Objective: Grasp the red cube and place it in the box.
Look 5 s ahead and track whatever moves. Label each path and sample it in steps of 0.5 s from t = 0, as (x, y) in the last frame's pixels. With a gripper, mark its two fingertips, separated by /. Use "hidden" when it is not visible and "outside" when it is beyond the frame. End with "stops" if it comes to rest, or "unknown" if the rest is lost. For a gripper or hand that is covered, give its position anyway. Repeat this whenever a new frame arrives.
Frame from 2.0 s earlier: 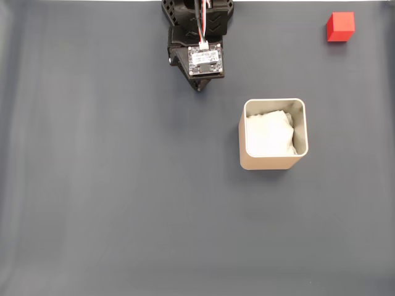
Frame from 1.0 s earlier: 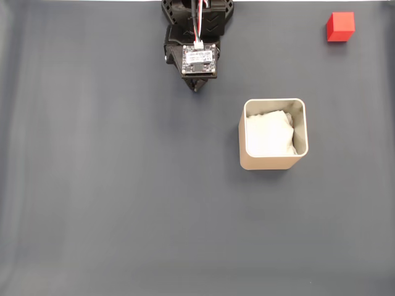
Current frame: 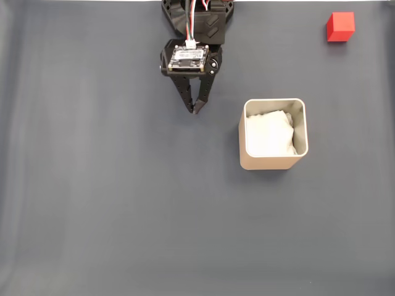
black robot gripper: (192, 112)/(196, 113) (203, 116)/(207, 117) (253, 103)/(257, 102) (297, 70)/(300, 68) (330, 26)/(332, 24) (335, 15)/(338, 10) (334, 12)/(337, 5) (328, 27)/(334, 5) (326, 46)/(335, 9) (336, 43)/(341, 6) (344, 44)/(349, 7)

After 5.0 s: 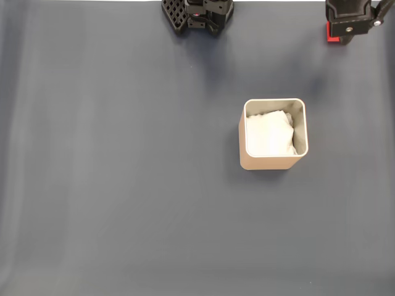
black robot gripper: (344, 44)/(349, 7) (348, 43)/(352, 6) (352, 38)/(355, 4) (347, 36)/(351, 3) (342, 35)/(346, 3) (337, 34)/(342, 2) (335, 39)/(341, 5) (334, 45)/(340, 8) (337, 47)/(343, 10) (343, 46)/(347, 10) (344, 45)/(347, 10)

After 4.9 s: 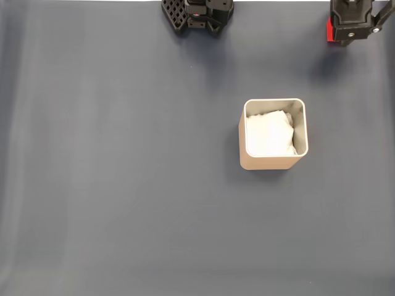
red cube: (340, 27) (340, 27) (340, 27) (338, 28) (339, 22) (353, 19) (355, 28) (341, 55) (327, 82) (312, 101) (301, 111)
black robot gripper: (344, 46)/(347, 10) (343, 44)/(347, 10) (343, 42)/(345, 14) (339, 42)/(343, 17) (340, 36)/(344, 11) (352, 33)/(357, 8) (354, 43)/(359, 17) (335, 69)/(348, 45) (317, 95)/(337, 73) (301, 113)/(323, 92) (288, 123)/(312, 103)

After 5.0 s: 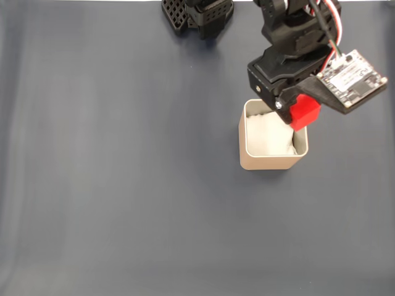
red cube: (301, 111) (286, 120) (281, 119) (276, 117) (277, 119) (268, 126) (262, 131) stops
black robot gripper: (288, 123)/(312, 103) (273, 131)/(299, 113) (268, 129)/(294, 112) (263, 128)/(289, 110) (263, 129)/(290, 112) (260, 132)/(295, 111) (258, 133)/(301, 107) (258, 133)/(298, 109) (258, 135)/(277, 125) (235, 137)/(241, 134) (201, 129)/(204, 129)

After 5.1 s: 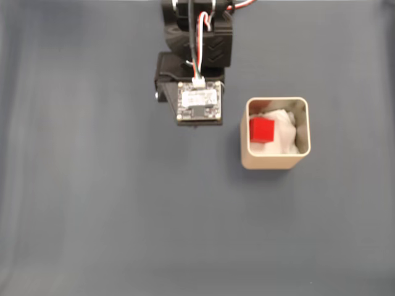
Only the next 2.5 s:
black robot gripper: (194, 127)/(197, 127) (197, 107)/(199, 107) (197, 100)/(200, 100) (197, 96)/(200, 96) (197, 91)/(199, 91) (197, 91)/(199, 91)

